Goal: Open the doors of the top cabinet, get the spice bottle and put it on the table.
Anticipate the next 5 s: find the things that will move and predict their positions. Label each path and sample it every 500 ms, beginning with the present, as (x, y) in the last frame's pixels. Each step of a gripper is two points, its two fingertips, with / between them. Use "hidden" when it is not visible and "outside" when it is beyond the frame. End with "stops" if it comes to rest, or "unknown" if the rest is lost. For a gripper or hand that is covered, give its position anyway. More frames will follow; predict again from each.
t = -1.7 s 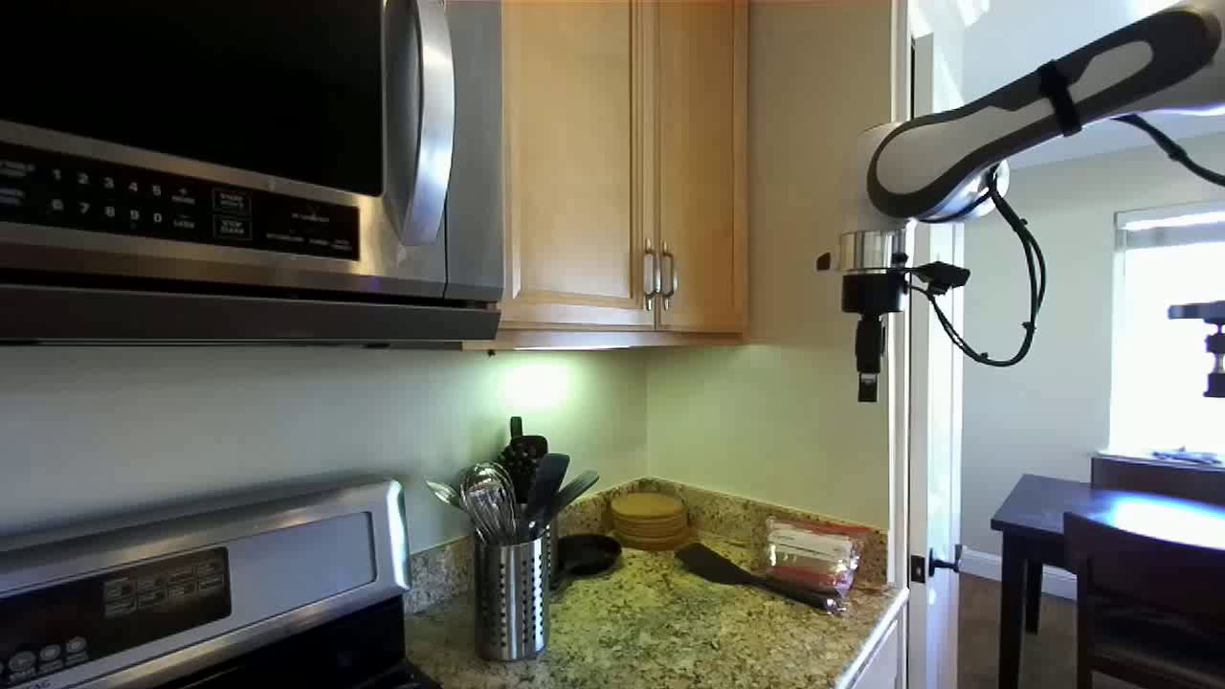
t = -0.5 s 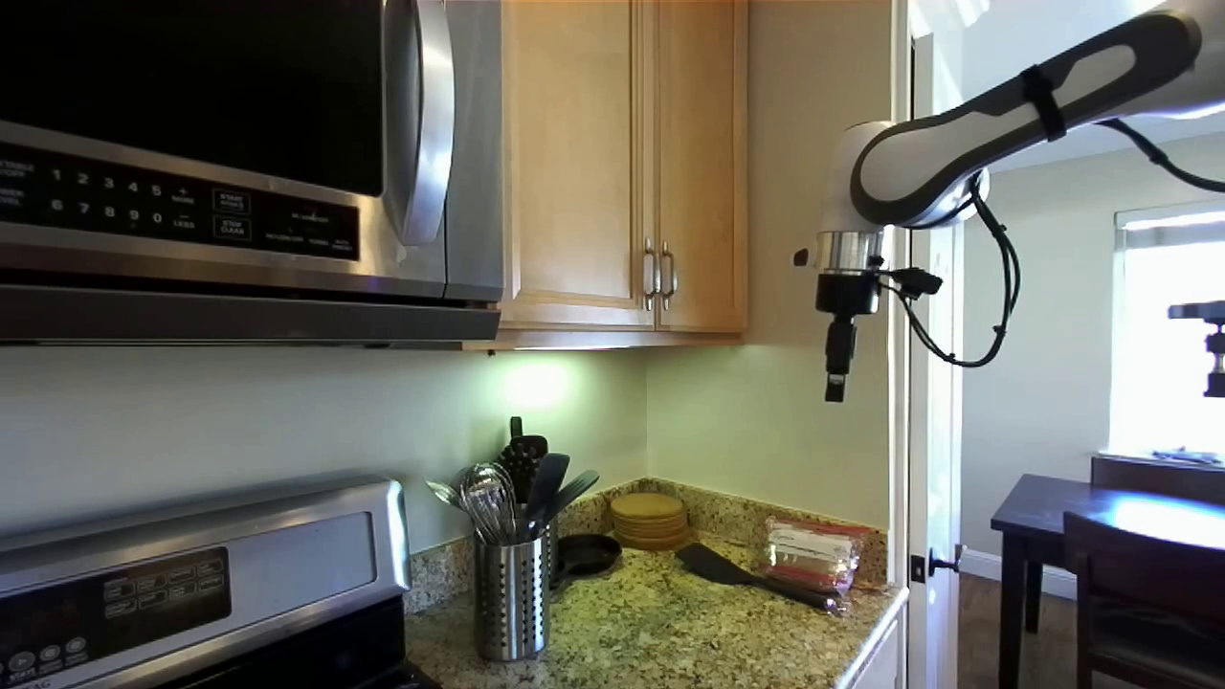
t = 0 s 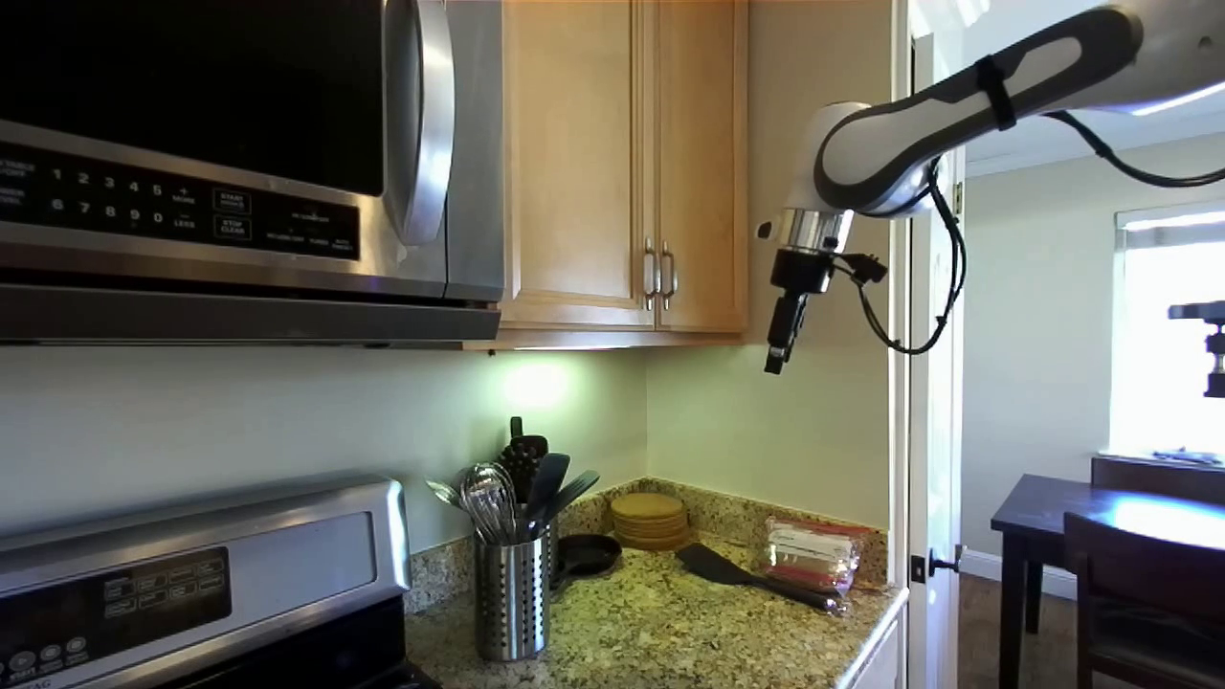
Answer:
gripper: (782, 360)/(773, 372) (744, 322)/(724, 325) (735, 320)/(713, 322) (727, 300)/(699, 301) (708, 281)/(682, 281) (700, 282)/(679, 282) (711, 269)/(678, 268) (709, 256)/(675, 254) (698, 279)/(666, 279) (682, 280)/(666, 279) (674, 279)/(668, 279)

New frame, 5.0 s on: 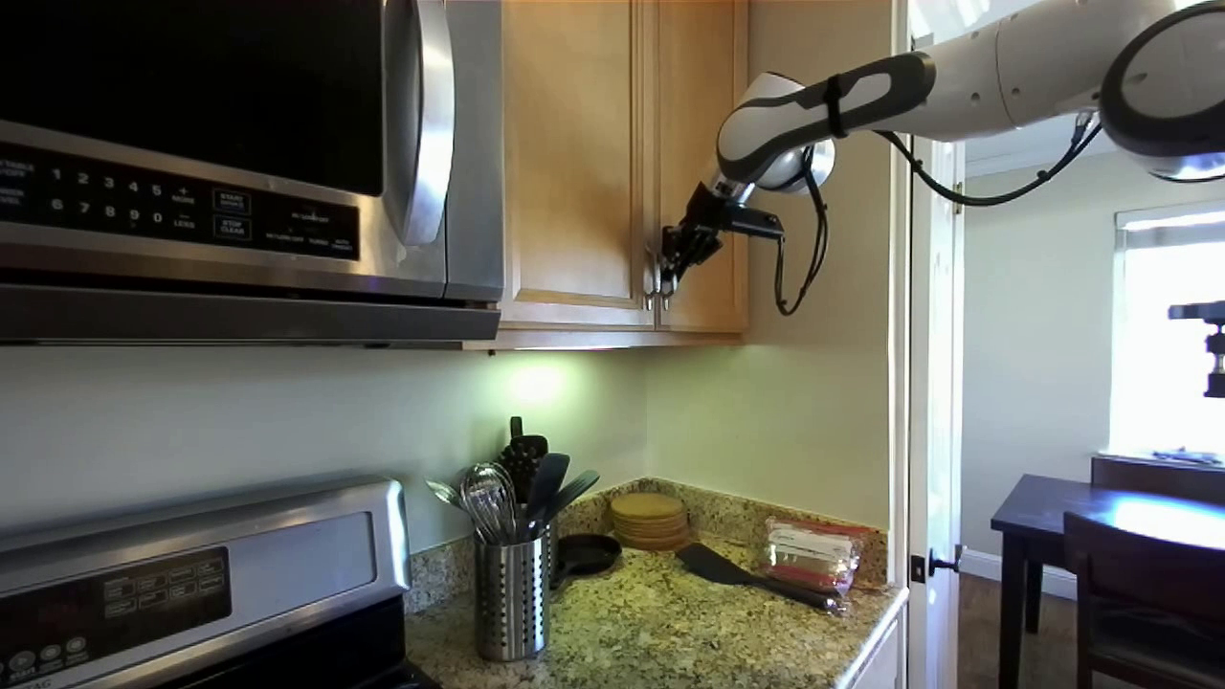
right wooden cabinet door: (702, 165) (704, 165) (712, 165) (721, 165) (762, 165) (776, 165) (779, 165) stops
gripper: (674, 279)/(668, 279) (676, 279)/(670, 279) (693, 277)/(687, 278) (722, 275)/(715, 276) (796, 269)/(789, 270) (845, 253)/(826, 261) (846, 258)/(817, 285) (838, 249)/(811, 280) (796, 255)/(764, 282) (773, 287)/(755, 301) (792, 274)/(791, 274)

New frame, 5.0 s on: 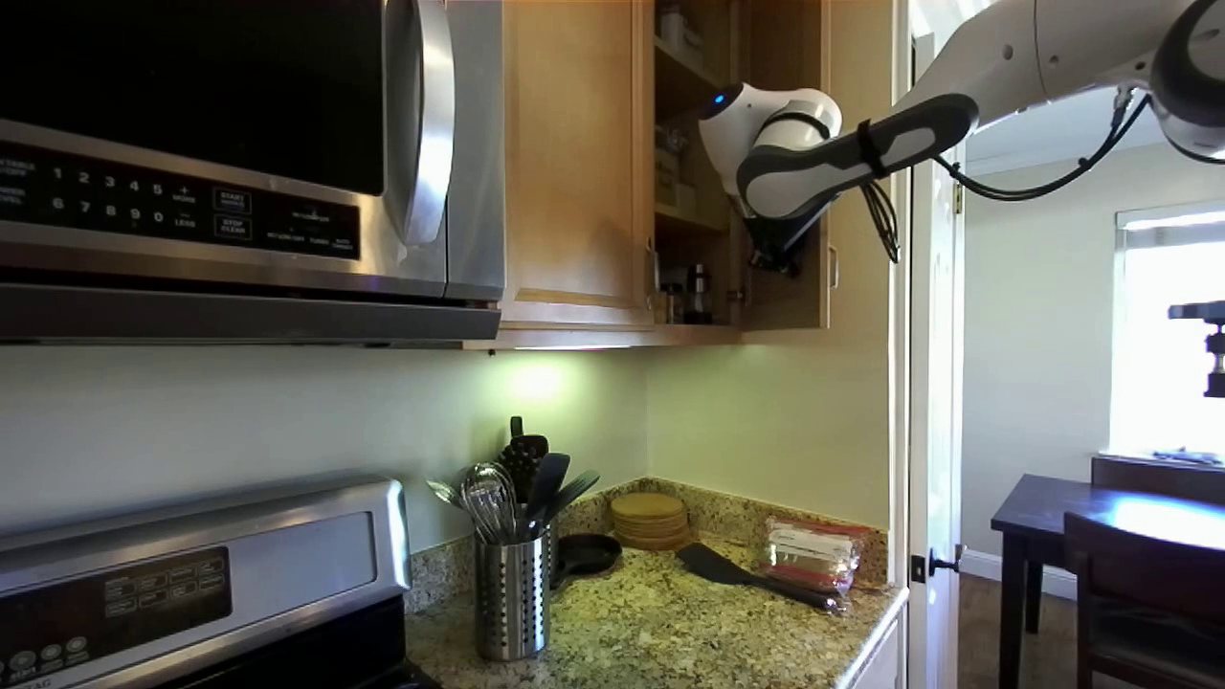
right wooden cabinet door: (787, 165) (801, 165) (815, 165) (827, 165) stops
gripper: (792, 274)/(791, 274) (827, 264)/(827, 264) (792, 262)/(776, 269) (775, 295)/(740, 302) (750, 303)/(713, 304) (719, 290)/(687, 286) (710, 283)/(680, 279) (707, 285)/(678, 280) (686, 265)/(662, 257) (660, 248)/(644, 233) (646, 235)/(636, 214)

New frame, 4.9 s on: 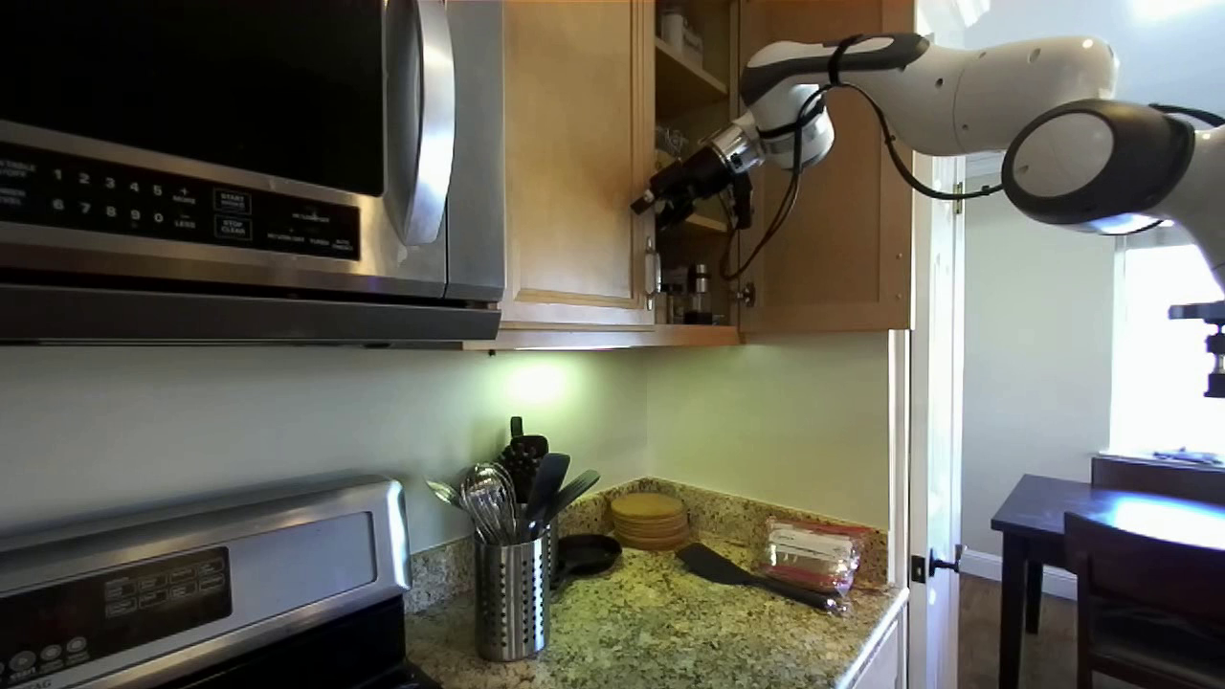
left wooden cabinet door: (578, 163) (591, 163) (603, 163) (626, 163) (615, 162) (593, 161) (582, 161) stops
gripper: (647, 235)/(636, 215) (653, 232)/(648, 211) (679, 199)/(690, 175) (740, 118)/(786, 78) (723, 163)/(751, 134) (686, 204)/(686, 195) (645, 226)/(631, 232) (651, 247)/(633, 255) (646, 247)/(629, 255) (634, 248)/(610, 250) (618, 254)/(589, 255)

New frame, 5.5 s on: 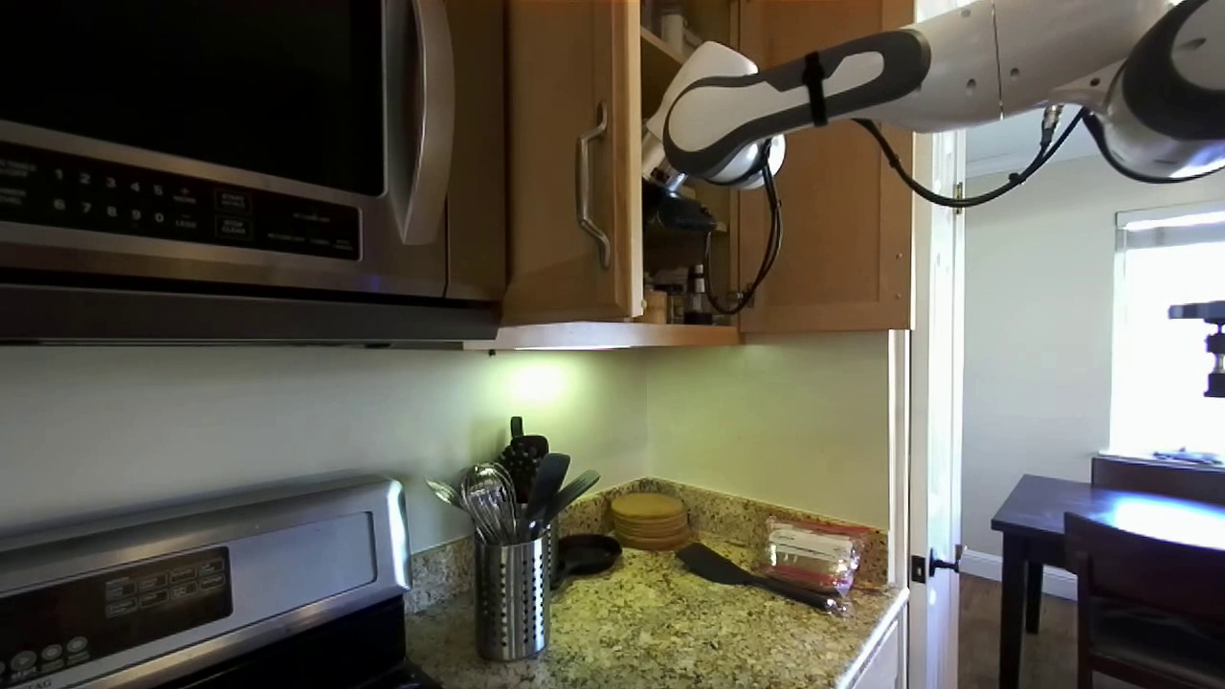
gripper: (608, 264)/(576, 265) (595, 260)/(563, 260) (585, 248)/(556, 249) (579, 244)/(551, 248) (584, 237)/(556, 241) (584, 247)/(556, 252) (579, 261)/(551, 267) (575, 266)/(547, 272) (568, 277)/(547, 282) (573, 270)/(553, 274) (581, 237)/(562, 235)

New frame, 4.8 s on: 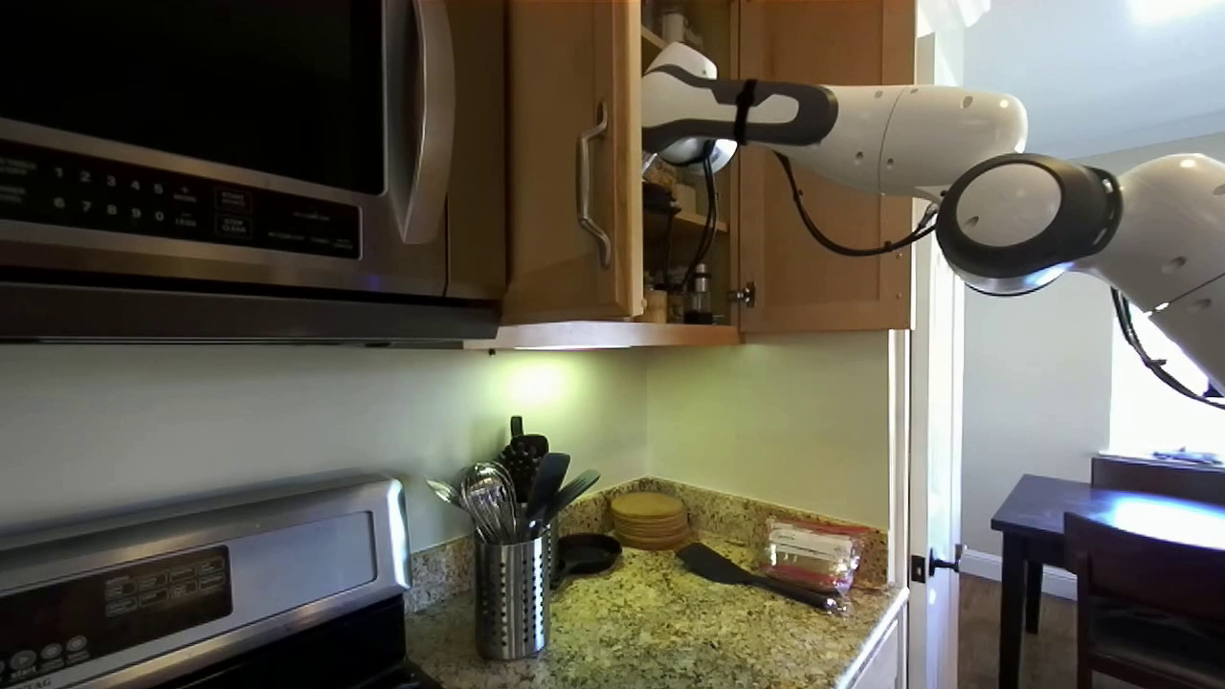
spice bottle with white label: hidden hidden (656, 278) (675, 300) (696, 328) (707, 363) (709, 388) (711, 400) (714, 411) (713, 433) (704, 471)
gripper: (575, 250)/(554, 250) (603, 236)/(583, 232) (645, 252)/(626, 249) (685, 292)/(664, 292) (705, 317)/(682, 318) (721, 354)/(696, 357) (719, 370)/(690, 373) (722, 374)/(692, 377) (724, 384)/(695, 389) (727, 418)/(697, 422) (716, 453)/(686, 458)

